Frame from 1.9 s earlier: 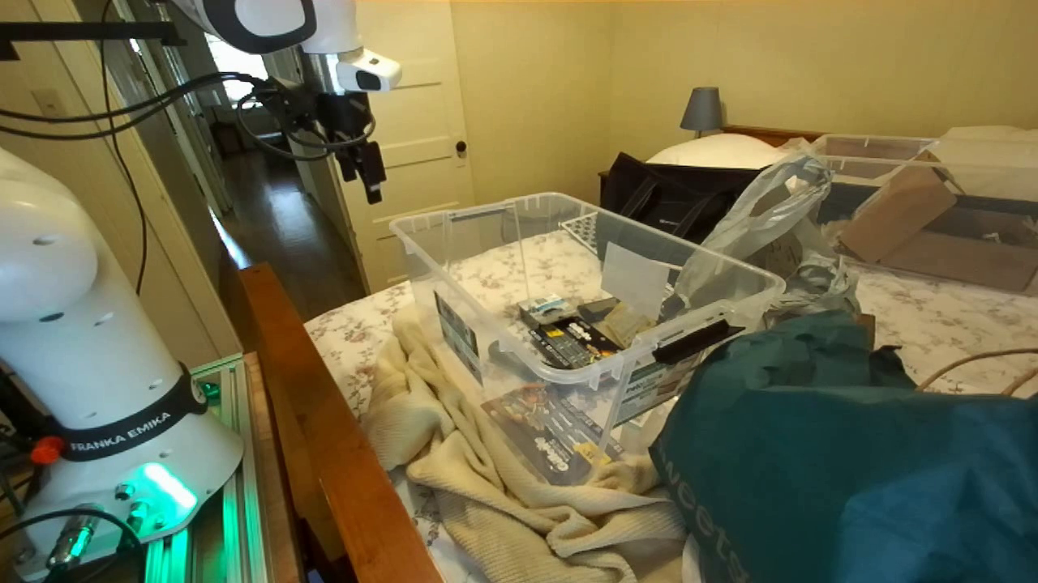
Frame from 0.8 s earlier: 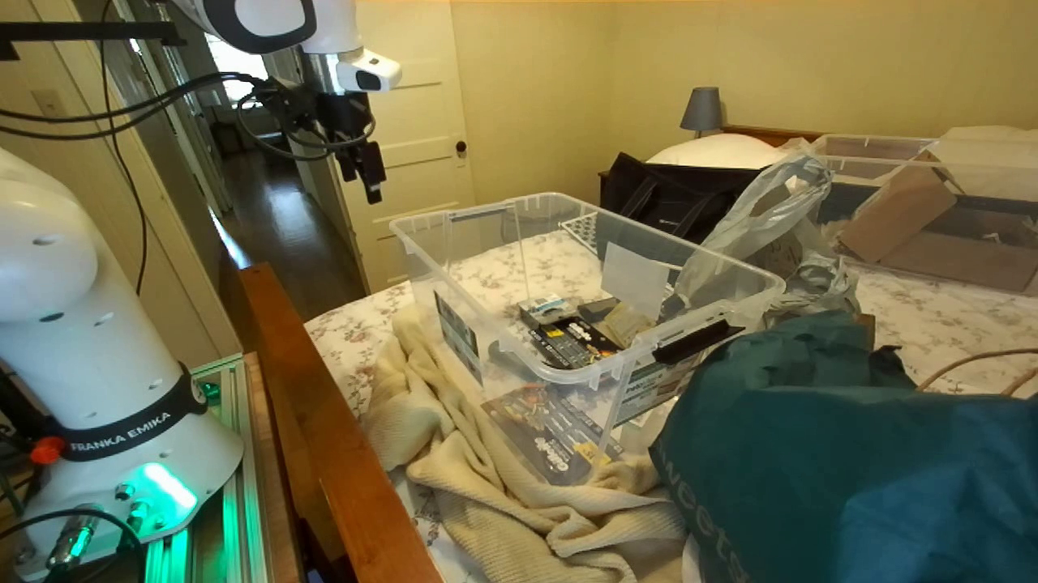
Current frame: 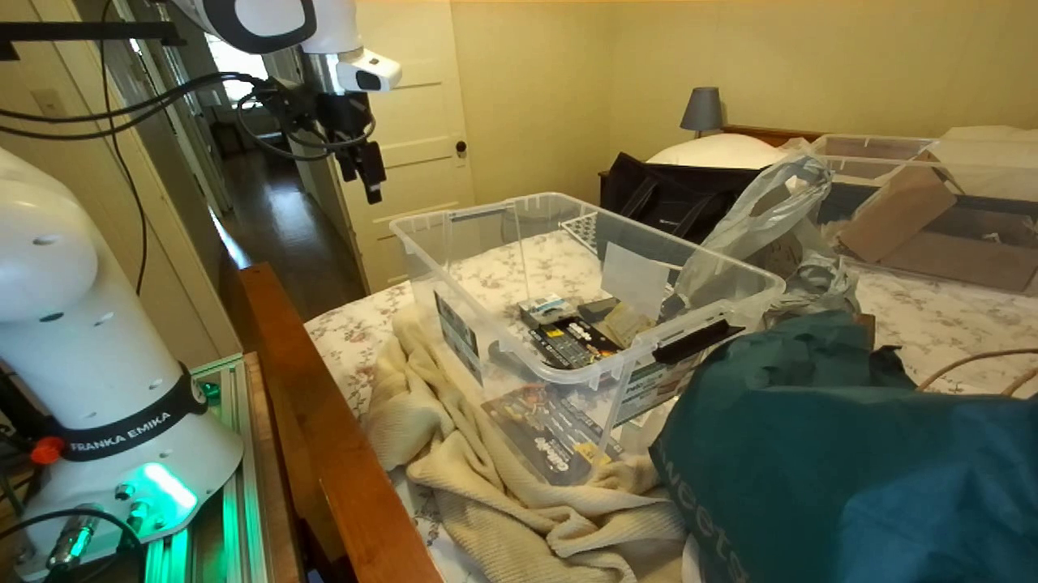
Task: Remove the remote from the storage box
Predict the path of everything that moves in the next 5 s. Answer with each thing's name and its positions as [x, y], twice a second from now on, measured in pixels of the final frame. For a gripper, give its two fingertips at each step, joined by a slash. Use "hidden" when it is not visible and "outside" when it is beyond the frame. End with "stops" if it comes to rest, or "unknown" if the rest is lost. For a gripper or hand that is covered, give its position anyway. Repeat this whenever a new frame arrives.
gripper: [376, 201]/[353, 181] [376, 201]/[353, 181] [376, 201]/[353, 181] [376, 201]/[353, 181] [376, 201]/[353, 181] [397, 204]/[381, 184] [445, 209]/[441, 193] [467, 237]/[468, 220] [473, 242]/[476, 224] [497, 270]/[514, 248] [514, 288]/[536, 266]

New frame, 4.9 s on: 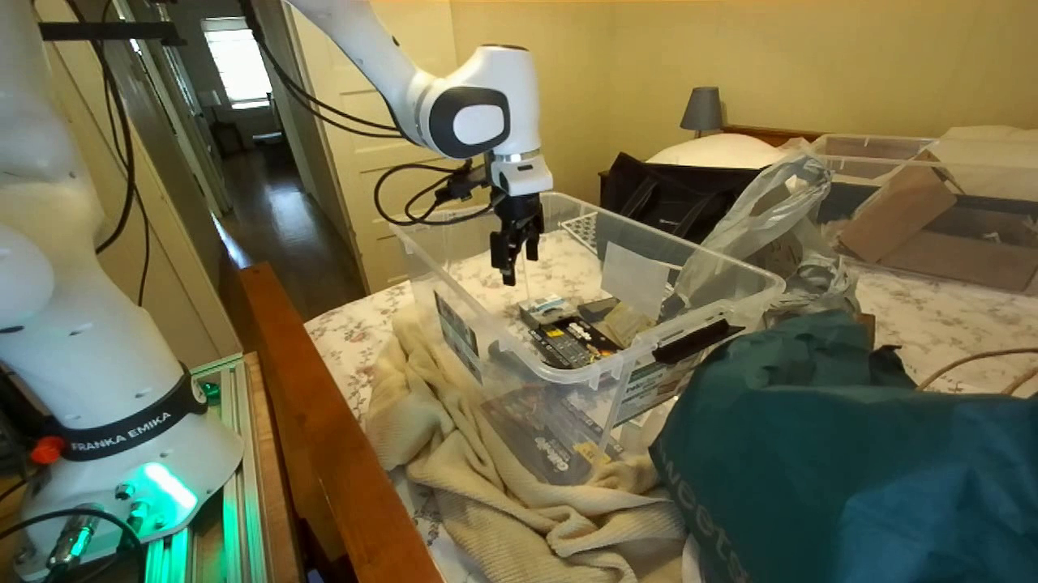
gripper: [511, 284]/[532, 261] [516, 294]/[538, 271] [521, 312]/[548, 291] [528, 332]/[558, 313] [528, 356]/[558, 338] [523, 371]/[552, 355] [528, 371]/[550, 358] [523, 373]/[553, 357] stops

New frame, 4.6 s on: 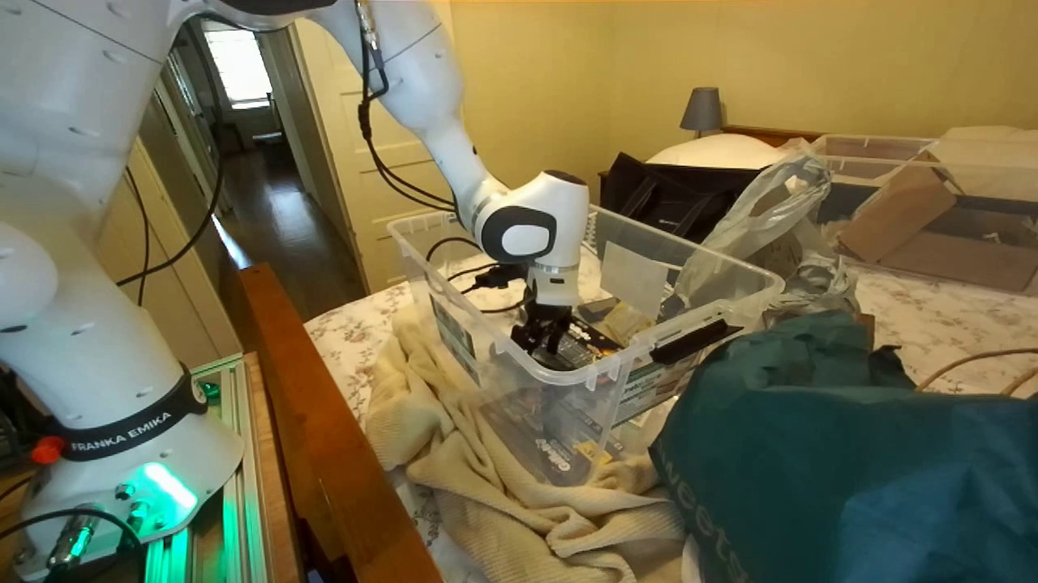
black remote control: [529, 366] [529, 366] [529, 366] [530, 366] [533, 366] [540, 353] [543, 329] [543, 302] [546, 271] [567, 229] [571, 225]
gripper: [522, 373]/[550, 355] [518, 376]/[544, 358] [516, 376]/[537, 361] [520, 373]/[535, 364] [522, 371]/[536, 360] [526, 360]/[540, 348] [526, 338]/[540, 325] [520, 321]/[535, 308] [535, 281]/[549, 267] [562, 234]/[573, 217] [561, 237]/[572, 220]

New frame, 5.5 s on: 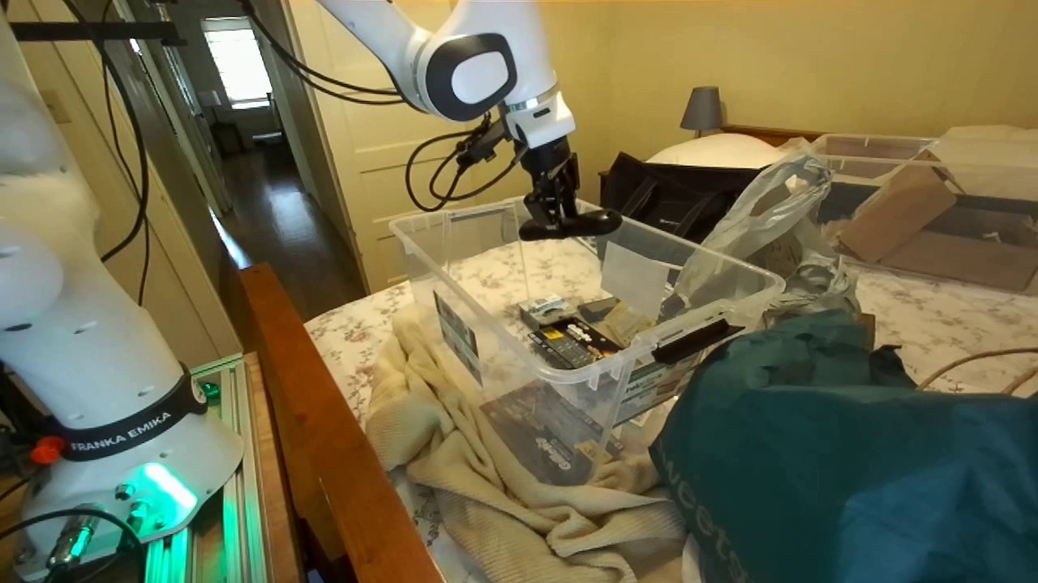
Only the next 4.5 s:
black remote control: [571, 225] [582, 198] [594, 182] [607, 179] [620, 181] [621, 181] [630, 190] [644, 199] [620, 298] [616, 313]
gripper: [561, 237]/[572, 221] [575, 215]/[583, 200] [590, 189]/[595, 175] [601, 189]/[607, 176] [615, 191]/[622, 177] [615, 193]/[622, 179] [621, 200]/[631, 186] [635, 206]/[647, 192] [637, 203]/[661, 177] [639, 195]/[662, 168]

